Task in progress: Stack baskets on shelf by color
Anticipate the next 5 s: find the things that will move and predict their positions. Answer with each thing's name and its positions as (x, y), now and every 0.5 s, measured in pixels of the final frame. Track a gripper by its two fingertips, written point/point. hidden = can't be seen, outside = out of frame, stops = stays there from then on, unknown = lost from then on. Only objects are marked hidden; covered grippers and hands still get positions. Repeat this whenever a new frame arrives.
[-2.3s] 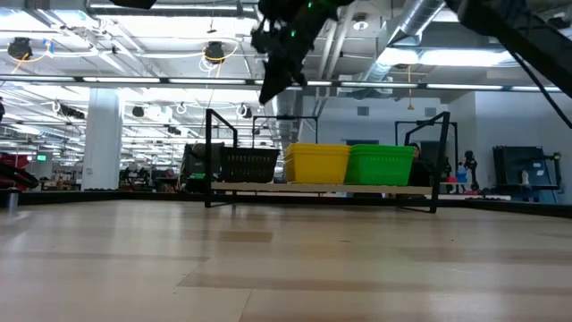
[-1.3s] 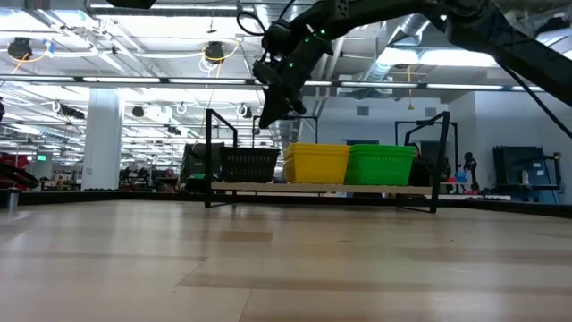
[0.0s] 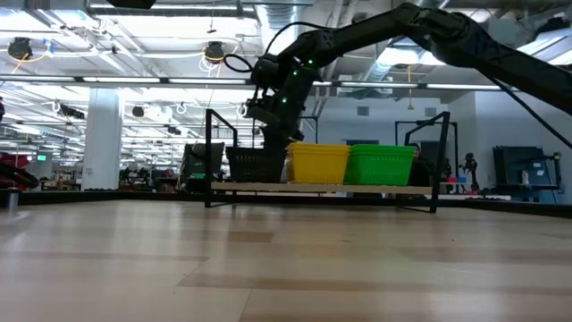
black plastic basket: (133, 2) (133, 2) (133, 2) (136, 2) (157, 5) (227, 39) (297, 73) (290, 87) (264, 104) (261, 117) (259, 131)
robot's left gripper: outside outside outside outside (153, 10)/(153, 10) (226, 33)/(226, 33) (280, 92)/(280, 92) (274, 103)/(274, 103) (245, 117)/(245, 117) (245, 132)/(245, 132) (243, 142)/(243, 142)
robot's right gripper: (263, 163)/(263, 163) (261, 159)/(261, 159) (272, 162)/(272, 162) (260, 122)/(260, 122) (303, 7)/(303, 7) outside outside outside stops

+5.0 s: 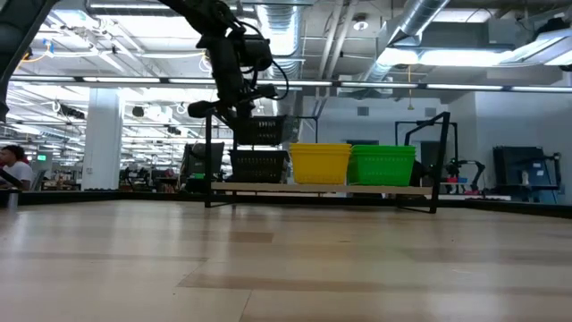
black plastic basket: (259, 131) (260, 135) (261, 140) (260, 143) (261, 145) (261, 147) (262, 151) (263, 158) (263, 163) stops
robot's left gripper: (243, 142)/(243, 142) (243, 142)/(243, 142) (246, 153)/(246, 153) (245, 153)/(245, 153) (244, 153)/(244, 153) (245, 153)/(247, 153) (246, 149)/(257, 147) (227, 132)/(237, 131) (246, 120)/(246, 120) (253, 60)/(253, 60) outside
robot's right gripper: outside outside outside outside outside outside outside outside outside (425, 15)/(425, 15) outside

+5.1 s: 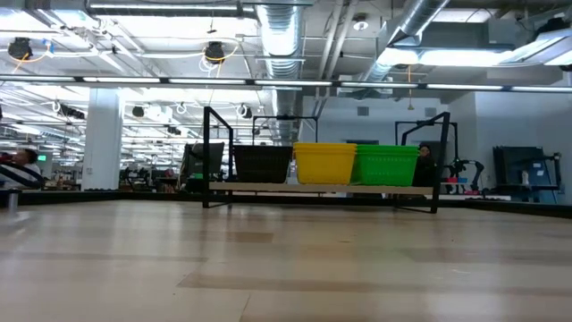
robot's left gripper: outside (145, 44)/(145, 44) (141, 83)/(141, 83) (138, 67)/(138, 67) (135, 79)/(135, 79) (141, 86)/(141, 86) stops
robot's right gripper: outside outside outside outside (496, 19)/(492, 22) outside (501, 7)/(494, 10) (475, 63)/(471, 65) (470, 73)/(466, 75) stops

